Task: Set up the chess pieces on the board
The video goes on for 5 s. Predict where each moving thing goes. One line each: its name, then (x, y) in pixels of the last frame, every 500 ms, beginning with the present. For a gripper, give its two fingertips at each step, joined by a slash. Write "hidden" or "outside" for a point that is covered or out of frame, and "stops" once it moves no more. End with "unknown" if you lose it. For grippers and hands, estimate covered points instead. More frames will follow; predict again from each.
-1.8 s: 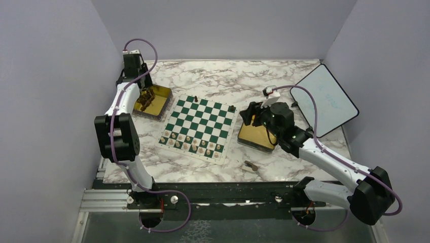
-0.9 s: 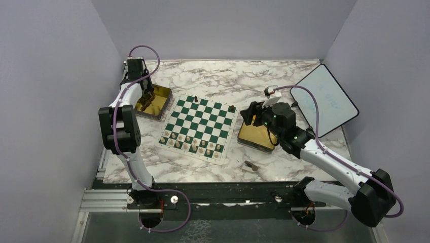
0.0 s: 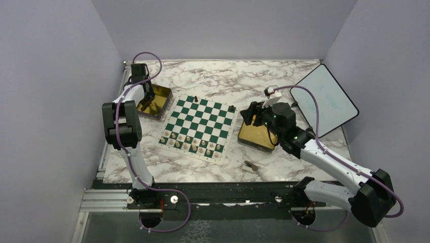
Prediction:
dark chess piece: (147, 99) (147, 99) (147, 99) (147, 99) (147, 95) (151, 93) hidden hidden hidden (217, 105) (217, 105)
robot's left gripper: (146, 96)/(150, 95) (145, 96)/(149, 95) (146, 95)/(148, 95) (147, 95)/(148, 95) (144, 89)/(145, 89) (152, 87)/(153, 87) (182, 85)/(183, 85) (204, 89)/(205, 89) (218, 101)/(220, 101) stops
robot's right gripper: (241, 111)/(253, 108) (242, 111)/(253, 108) (242, 111)/(253, 109) (242, 111)/(253, 109) (242, 114)/(253, 111) (242, 116)/(253, 114) (242, 119)/(253, 116) stops

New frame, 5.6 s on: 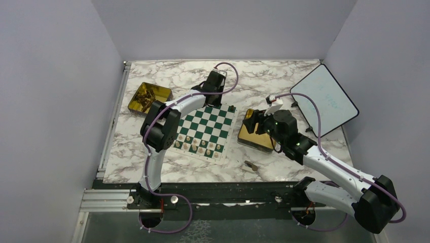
robot's left gripper: (216, 102)/(218, 102) (215, 101)/(220, 102) (213, 96)/(219, 98) (186, 84)/(192, 85) (153, 87)/(158, 86) (139, 93)/(143, 92) (138, 100)/(143, 99) stops

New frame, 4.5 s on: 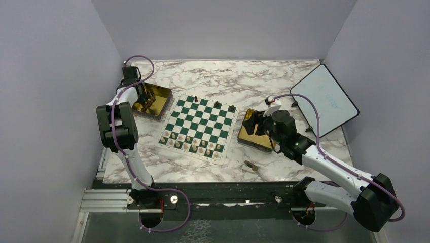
dark brown pawn: (143, 101) (143, 101) (143, 100) (142, 97) (147, 94) (175, 90) (190, 97) (203, 104) (216, 111) stops
robot's left gripper: (140, 100)/(143, 100) (141, 100)/(143, 100) (141, 100)/(143, 100) (141, 95)/(143, 94) (146, 89)/(148, 88) (173, 85)/(175, 85) (200, 101)/(201, 102) (205, 103)/(206, 104) (215, 108)/(216, 109) (217, 112)/(218, 114) (217, 113)/(218, 115)
robot's right gripper: (244, 122)/(255, 119) (244, 122)/(255, 119) (244, 122)/(255, 119) (244, 121)/(255, 119) (244, 121)/(255, 119) (238, 117)/(249, 115) (233, 94)/(242, 93) (230, 97)/(239, 96) (219, 94)/(225, 94) (217, 107)/(221, 108) (215, 110)/(218, 111)

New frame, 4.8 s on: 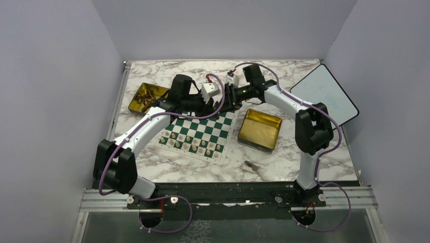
dark brown pawn: (219, 111) (219, 111) (219, 111) (224, 105) (241, 105) (245, 109) stops
dark chess piece: hidden hidden hidden hidden hidden (198, 88) (192, 93) (189, 96) stops
robot's left gripper: (217, 113)/(218, 114) (217, 113)/(218, 115) (217, 113)/(218, 114) (212, 110)/(213, 111) (203, 92)/(205, 93) (194, 85)/(196, 85) (187, 88)/(189, 88) (188, 93)/(189, 94) (188, 94)/(190, 94) (188, 94)/(191, 95) (188, 94)/(195, 95)
robot's right gripper: (216, 111)/(219, 112) (215, 110)/(218, 112) (216, 111)/(217, 111) (224, 102)/(225, 102) (241, 102)/(242, 102) (245, 106)/(247, 106) stops

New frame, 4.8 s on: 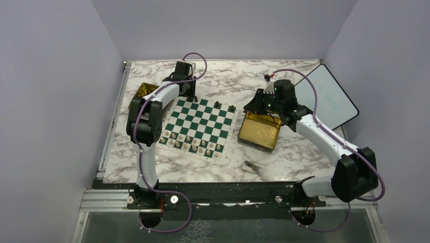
dark brown pawn: (245, 111) (242, 106) (238, 102) (235, 99) (232, 97) (232, 100) (231, 105) (230, 110) stops
robot's left gripper: (187, 95)/(193, 95) (192, 84)/(200, 85) (212, 98)/(216, 100) (224, 98)/(230, 104) (230, 100)/(235, 104) (234, 101)/(235, 102) (233, 107)/(234, 109) (232, 113)/(232, 115) stops
robot's right gripper: (245, 107)/(247, 107) (242, 106)/(244, 106) (238, 97)/(239, 97) (235, 96)/(236, 97) (233, 95)/(234, 95) (232, 94)/(233, 94) (229, 103)/(232, 103) (230, 109)/(233, 108) stops

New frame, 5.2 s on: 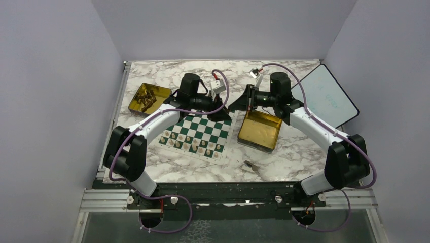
dark brown pawn: (228, 111) (232, 99) (221, 109) (219, 113) stops
robot's left gripper: (230, 113)/(231, 118) (190, 105)/(203, 109) (169, 104)/(186, 107) (164, 103)/(183, 106) (165, 103)/(183, 107) (164, 103)/(184, 107) (164, 104)/(183, 107) (172, 104)/(190, 107) (191, 105)/(204, 107) (212, 109)/(220, 112) (215, 111)/(221, 113)
robot's right gripper: (230, 107)/(230, 107) (232, 97)/(233, 97) (219, 109)/(220, 109) (219, 112)/(220, 111) (218, 114)/(219, 113) (218, 116)/(220, 115) (217, 115)/(222, 113) (222, 114)/(228, 113) (240, 117)/(245, 115) (247, 118)/(252, 117) (249, 119)/(254, 118)

